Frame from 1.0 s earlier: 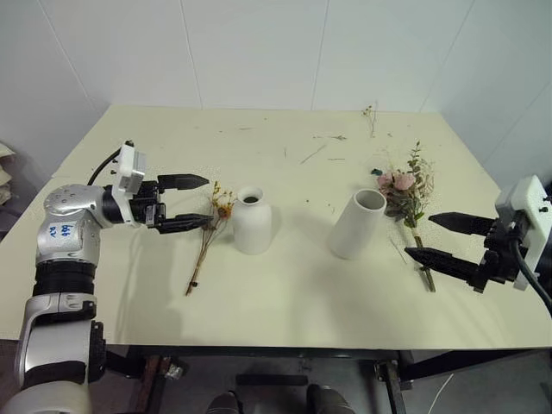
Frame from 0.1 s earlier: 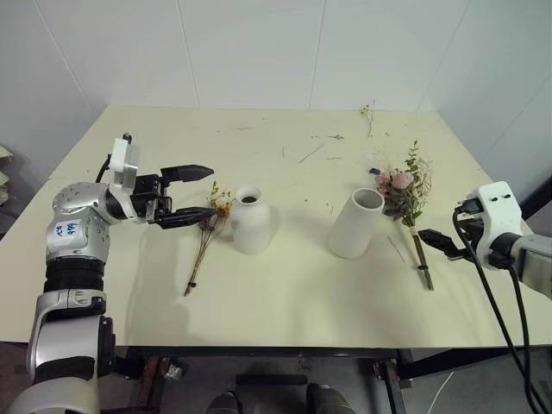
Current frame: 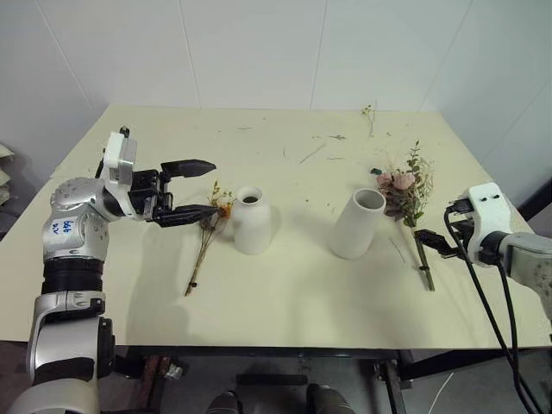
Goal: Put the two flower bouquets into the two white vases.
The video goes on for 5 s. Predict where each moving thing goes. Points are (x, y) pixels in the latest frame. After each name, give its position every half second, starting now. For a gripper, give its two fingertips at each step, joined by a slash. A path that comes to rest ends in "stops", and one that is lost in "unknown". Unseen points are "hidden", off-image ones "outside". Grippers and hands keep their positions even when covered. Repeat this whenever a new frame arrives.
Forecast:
pink rose bouquet: (409, 198) (408, 198) (414, 174) (434, 117) (411, 52) (379, 46) (369, 72) (359, 101) (355, 127) (357, 133) (363, 133)
left gripper: (216, 166)/(220, 209) (226, 164)/(227, 210) (232, 162)/(231, 209) (233, 159)/(233, 204) (238, 161)/(238, 205) (241, 162)/(240, 205) (241, 162)/(240, 205) (241, 162)/(241, 204) (243, 161)/(244, 202) (219, 136)/(235, 169) (177, 187)/(205, 207)
right gripper: (443, 226)/(414, 233) (426, 231)/(398, 237) (422, 214)/(401, 218) (435, 169)/(426, 172) (413, 102)/(397, 104) (381, 98)/(361, 98) (369, 135)/(351, 134) (365, 161)/(344, 166) (376, 177)/(345, 199) (389, 199)/(367, 238) (382, 204)/(369, 244)

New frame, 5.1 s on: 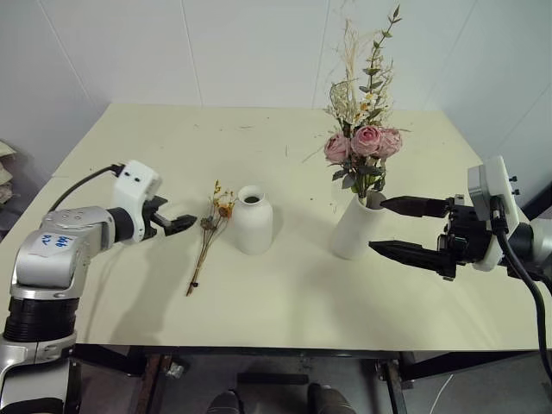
yellow dried flower bouquet: (210, 231) (209, 232) (209, 232) (208, 211) (210, 110) (229, 52) (251, 61) (261, 82) (269, 116) (267, 182) (267, 182)
left gripper: (168, 201)/(198, 218) (177, 225)/(199, 238) (182, 245)/(195, 252) (188, 239)/(192, 243) (201, 160)/(206, 164) (236, 117)/(242, 120) (254, 127)/(259, 130) (256, 149)/(261, 152) (257, 167)/(262, 174) (251, 168)/(260, 191) (219, 166)/(231, 193)
right gripper: (379, 204)/(368, 244) (378, 202)/(367, 241) (379, 202)/(367, 241) (381, 202)/(368, 240) (384, 204)/(368, 242) (390, 204)/(369, 242) (396, 206)/(372, 243) (398, 206)/(373, 243) (400, 207)/(374, 243) (400, 207)/(374, 243) (421, 206)/(395, 238)

